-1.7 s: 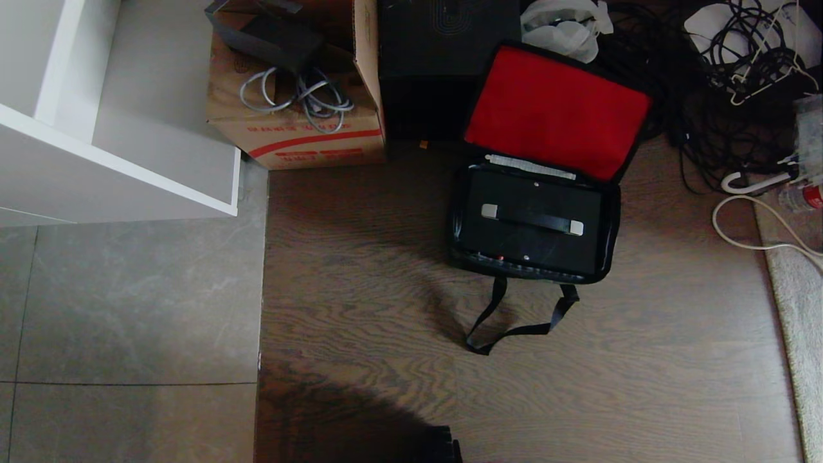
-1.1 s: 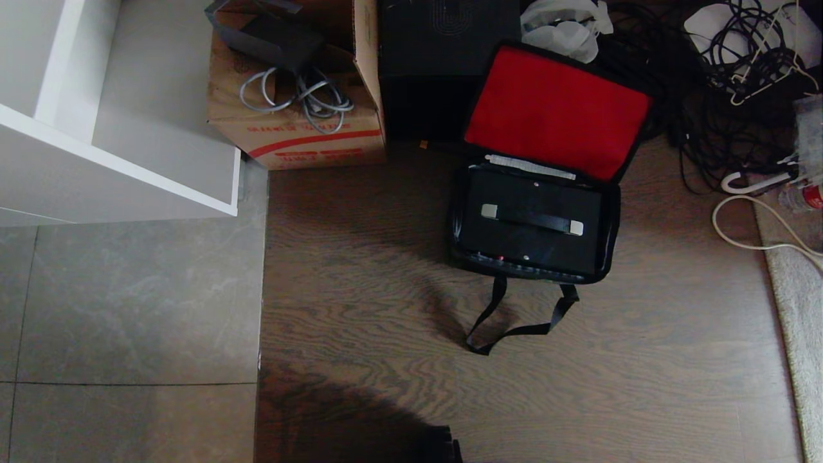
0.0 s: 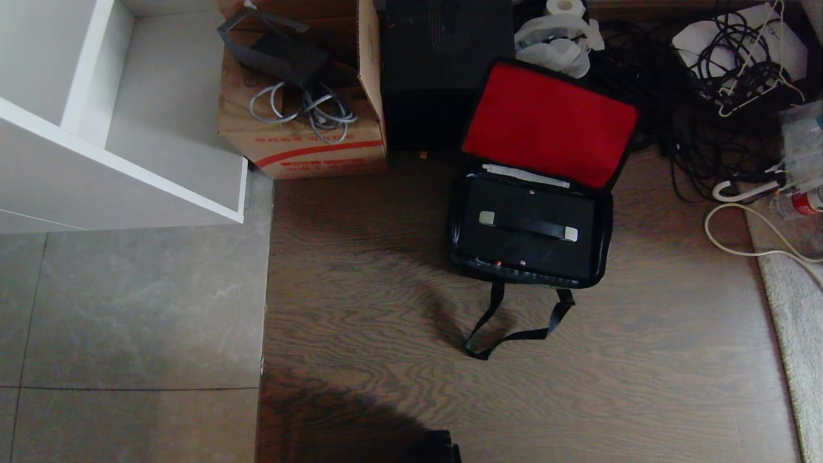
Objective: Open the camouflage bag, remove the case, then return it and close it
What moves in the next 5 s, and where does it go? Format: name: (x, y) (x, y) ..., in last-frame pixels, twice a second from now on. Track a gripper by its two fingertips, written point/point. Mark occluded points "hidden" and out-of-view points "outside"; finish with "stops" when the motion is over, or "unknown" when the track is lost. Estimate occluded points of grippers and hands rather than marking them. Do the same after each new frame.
dark camouflage bag with red lining: (540, 183) (538, 189) (540, 199) stops
robot's right gripper: outside outside outside outside outside outside outside outside outside outside (687, 294)/(688, 294)

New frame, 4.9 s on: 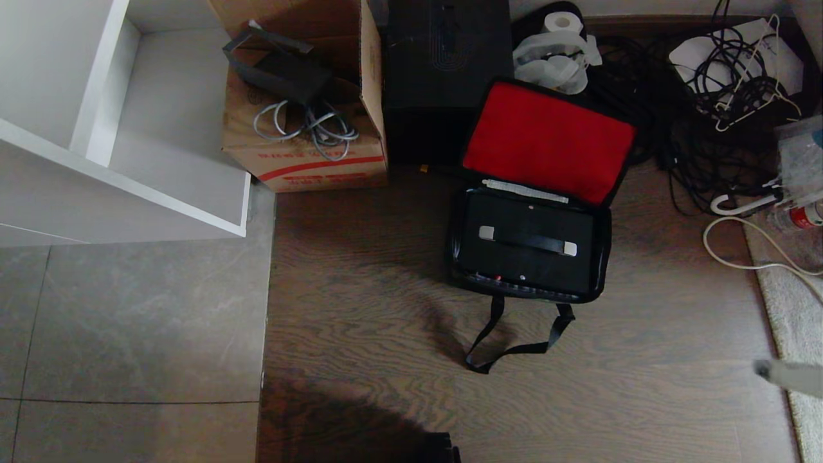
robot's right gripper: (758, 341)/(759, 341) (554, 255)/(557, 254) (508, 284)/(527, 263) (541, 273)/(574, 238) (535, 248)/(578, 214) (518, 243)/(556, 202) (533, 253)/(566, 211) (535, 252)/(568, 212) (534, 242)/(570, 204) (535, 227)/(572, 193) (537, 221)/(575, 189)

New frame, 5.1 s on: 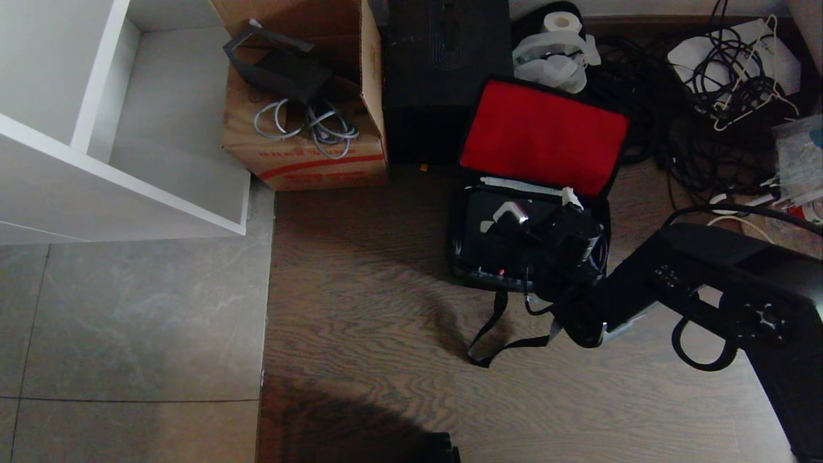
dark camouflage bag with red lining: (536, 194) (537, 195) (542, 203) (540, 217) (537, 232) (536, 238) (536, 238) (541, 232) (548, 221) (555, 210) (555, 209)
black case with handle: (529, 238) (529, 239) (532, 245) (527, 257) (522, 270) (519, 276) (519, 277) (524, 270) (532, 258) (540, 247) (539, 245)
robot's right gripper: (536, 222)/(575, 190) (540, 228)/(562, 210) (543, 237)/(547, 233) (534, 250)/(539, 246) (524, 269)/(529, 264) (514, 288)/(532, 268) (514, 285)/(543, 251) (518, 271)/(558, 231) (523, 274)/(566, 233) stops

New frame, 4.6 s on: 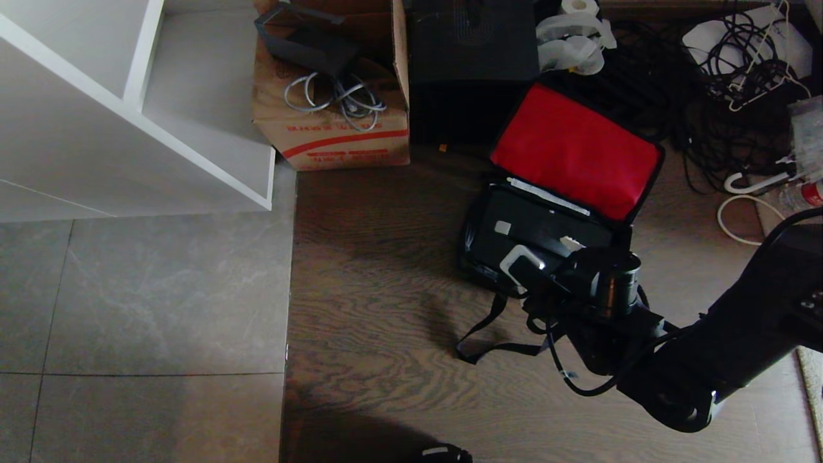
black case with handle: (541, 244) (539, 246) (539, 246) (539, 246) (539, 246) (539, 246) (539, 246) (540, 241) (543, 230) stops
robot's right gripper: (524, 275)/(567, 233) (523, 275)/(567, 232) (524, 272)/(568, 231) (529, 263)/(572, 225) (533, 253)/(572, 216) (534, 241)/(572, 205) (540, 244)/(576, 209) (546, 229)/(583, 197) (547, 219)/(584, 189) (548, 225)/(581, 196) (552, 224)/(583, 195)

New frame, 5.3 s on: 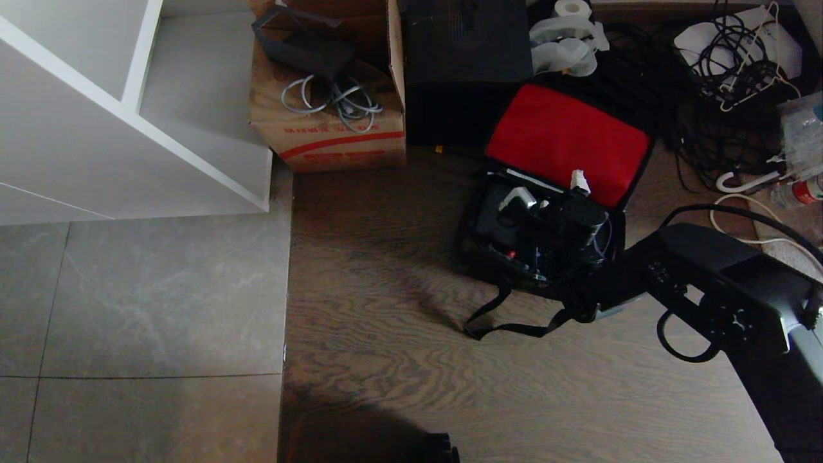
dark camouflage bag with red lining: (552, 198) (552, 210) (552, 222) (554, 234) (552, 236) (551, 237) (551, 238) (549, 240) stops
black case with handle: (543, 225) (545, 234) (547, 242) (552, 240) (557, 235) stops
robot's right gripper: (547, 225)/(576, 196) (555, 228)/(564, 220) (563, 222)/(567, 219) (573, 198)/(578, 194) (584, 180)/(589, 176) (589, 182)/(594, 177) (595, 189)/(601, 185) (594, 193)/(600, 189) (590, 200)/(597, 196) stops

